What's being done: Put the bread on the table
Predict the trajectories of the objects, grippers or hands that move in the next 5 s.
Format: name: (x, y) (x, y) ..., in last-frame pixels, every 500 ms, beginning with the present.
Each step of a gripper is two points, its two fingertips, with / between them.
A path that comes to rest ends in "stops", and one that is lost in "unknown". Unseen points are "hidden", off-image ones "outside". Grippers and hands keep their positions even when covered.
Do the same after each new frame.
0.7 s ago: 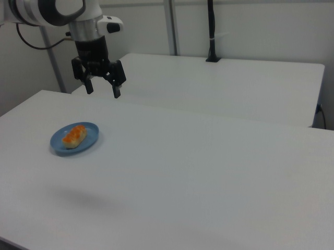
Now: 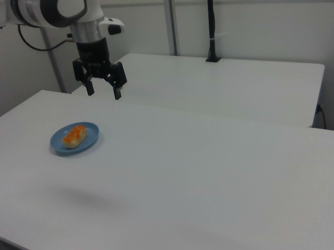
golden bread: (75, 136) (75, 136) (75, 136) (75, 136) (75, 136) (75, 136) (75, 136) (75, 137) (75, 137) (79, 137) (97, 136)
gripper: (119, 98)/(94, 94) (121, 99)/(97, 95) (122, 99)/(97, 96) (122, 100)/(97, 96) (121, 101)/(97, 98) (103, 109)/(84, 104) (87, 128)/(71, 123) (85, 134)/(69, 130) (82, 138)/(67, 135) (81, 141)/(70, 139) (79, 128)/(73, 127)

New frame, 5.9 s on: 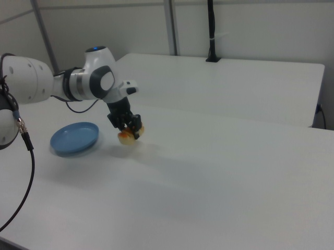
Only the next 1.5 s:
golden bread: (130, 134) (137, 145) (140, 149) (140, 149)
gripper: (137, 138)/(128, 137) (150, 149)/(138, 148) (149, 134)/(131, 132) (129, 106)/(111, 105)

